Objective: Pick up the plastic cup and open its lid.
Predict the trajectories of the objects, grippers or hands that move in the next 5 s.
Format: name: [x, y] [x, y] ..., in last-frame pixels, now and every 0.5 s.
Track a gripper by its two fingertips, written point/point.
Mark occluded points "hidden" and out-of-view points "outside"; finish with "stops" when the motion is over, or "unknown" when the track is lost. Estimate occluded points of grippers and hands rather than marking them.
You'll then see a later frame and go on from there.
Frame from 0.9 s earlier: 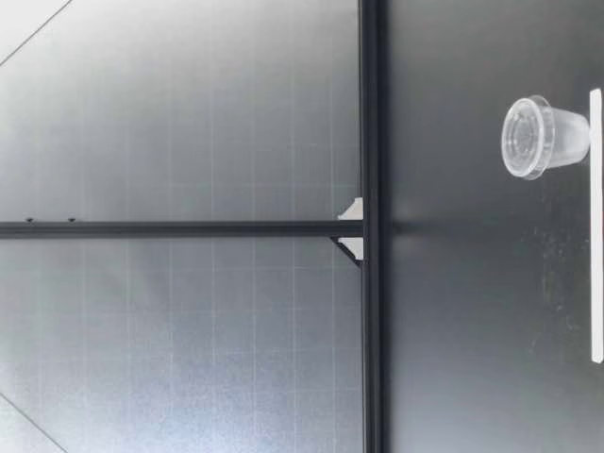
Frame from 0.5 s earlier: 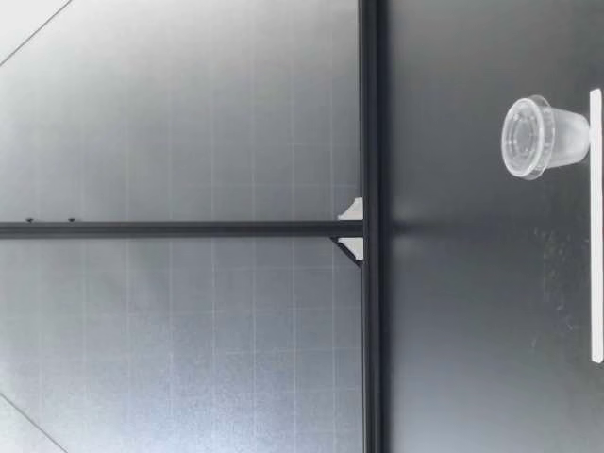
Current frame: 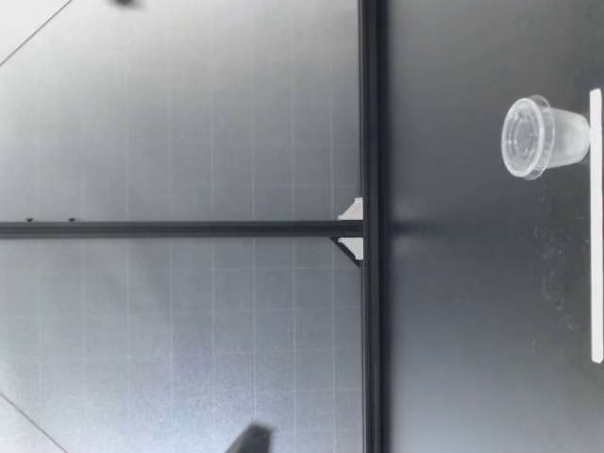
clear plastic cup with lid: [545, 138] [545, 138] [545, 138] [545, 138] [545, 138] [546, 135] [548, 142] [545, 149] [416, 206] [246, 261] [181, 273]
left gripper: [130, 5]/[124, 4] [285, 85]/[275, 89] [401, 118]/[391, 122] [472, 132]/[461, 141] [504, 114]/[494, 121] [541, 97]/[530, 107] [550, 109]/[537, 118] [547, 111]/[535, 118] [317, 119]/[307, 122] [148, 128]/[128, 131] [139, 150]/[102, 153]
right gripper: [263, 427]/[255, 425] [394, 346]/[383, 337] [508, 266]/[465, 268] [559, 198]/[510, 204] [575, 170]/[524, 180] [579, 154]/[530, 162] [593, 142]/[538, 154] [592, 141]/[542, 153] [458, 193]/[429, 200] [274, 245]/[276, 243] [201, 255]/[218, 250]

